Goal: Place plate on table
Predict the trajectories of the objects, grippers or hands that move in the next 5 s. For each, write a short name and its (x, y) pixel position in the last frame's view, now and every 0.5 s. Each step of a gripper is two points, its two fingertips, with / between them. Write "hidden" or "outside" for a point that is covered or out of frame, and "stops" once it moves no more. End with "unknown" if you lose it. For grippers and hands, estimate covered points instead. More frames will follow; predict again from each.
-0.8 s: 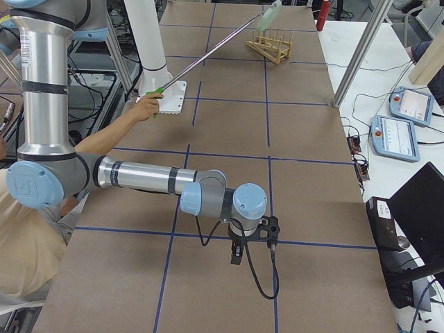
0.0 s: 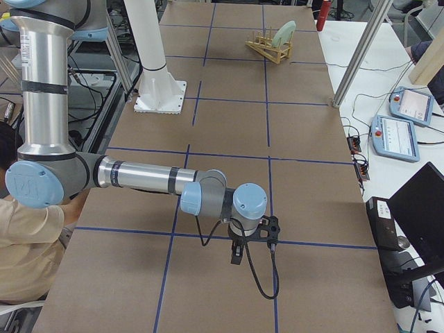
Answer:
right gripper: outside outside outside outside (279, 13)/(287, 12) (283, 18)/(291, 17) (287, 23)/(294, 22) (289, 24)/(293, 23) stops

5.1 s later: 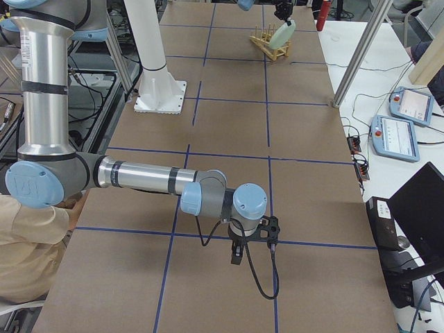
pale green plate: (282, 35) (269, 56) (253, 62) (244, 65) (238, 68) (237, 71) stops
right gripper: (288, 25)/(290, 25) (277, 51)/(279, 50) (261, 63)/(263, 61) (253, 70)/(254, 67) (251, 72)/(252, 69) (270, 52)/(272, 49) (281, 30)/(283, 27) outside outside outside outside

